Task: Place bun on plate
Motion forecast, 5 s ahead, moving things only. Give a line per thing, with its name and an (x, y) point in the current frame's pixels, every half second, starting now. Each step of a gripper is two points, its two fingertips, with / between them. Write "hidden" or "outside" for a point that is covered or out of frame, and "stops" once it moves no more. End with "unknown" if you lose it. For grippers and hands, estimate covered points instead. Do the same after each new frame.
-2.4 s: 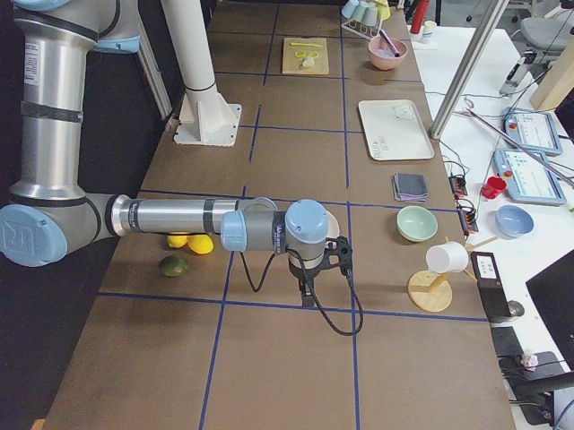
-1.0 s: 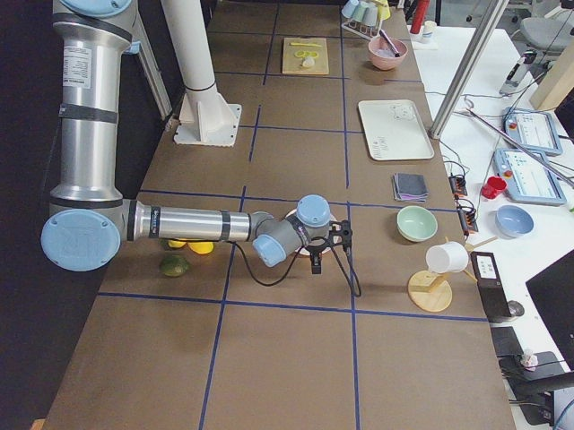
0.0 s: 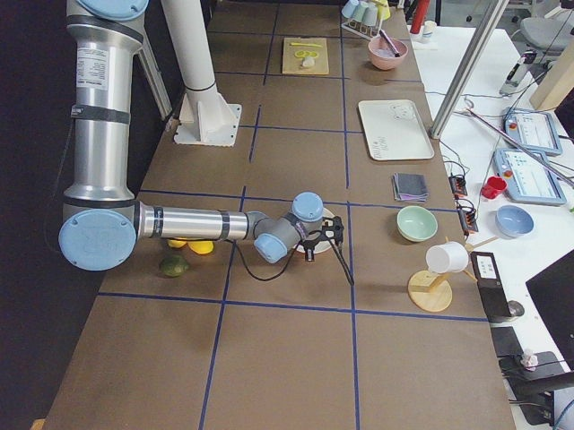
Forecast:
cream round plate: (315, 230) (312, 218) (315, 186) (321, 141) (316, 132) (309, 126) stops
robot's right gripper: (309, 247)/(309, 256) (311, 244)/(311, 245) (322, 205)/(322, 206) (324, 158)/(324, 159) (314, 141)/(314, 141) (307, 139)/(307, 141) (320, 136)/(319, 151) (349, 150)/(350, 169) (353, 201)/(363, 223) (316, 258)/(324, 288) (304, 267)/(309, 299)

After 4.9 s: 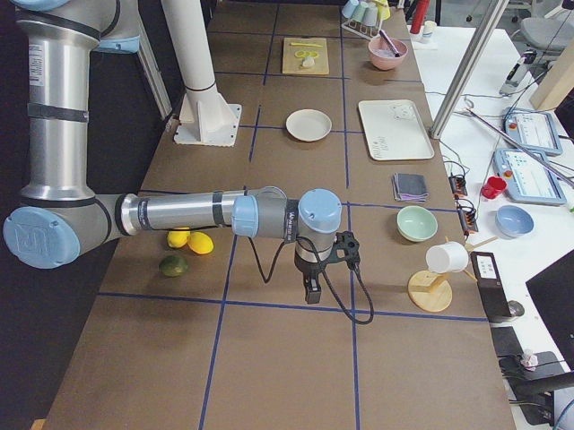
small white bun: (309, 62) (309, 62) (309, 62) (309, 62) (309, 62) (309, 62) (307, 76) (306, 96) (304, 116) (304, 120) (303, 122)
robot's left gripper: outside (321, 18)/(320, 25) (313, 44)/(312, 52) (309, 55)/(308, 65) (311, 61)/(310, 68) (311, 65)/(311, 67) (318, 68)/(318, 70) (318, 90)/(319, 91) (308, 116)/(309, 119) (305, 118)/(307, 128) (310, 101)/(311, 113)

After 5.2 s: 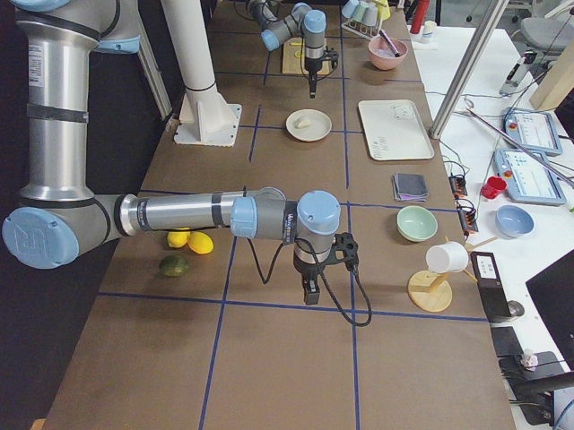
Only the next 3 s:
robot's left gripper: (313, 86)/(313, 98) (322, 41)/(318, 51) (323, 2)/(319, 10) outside stops

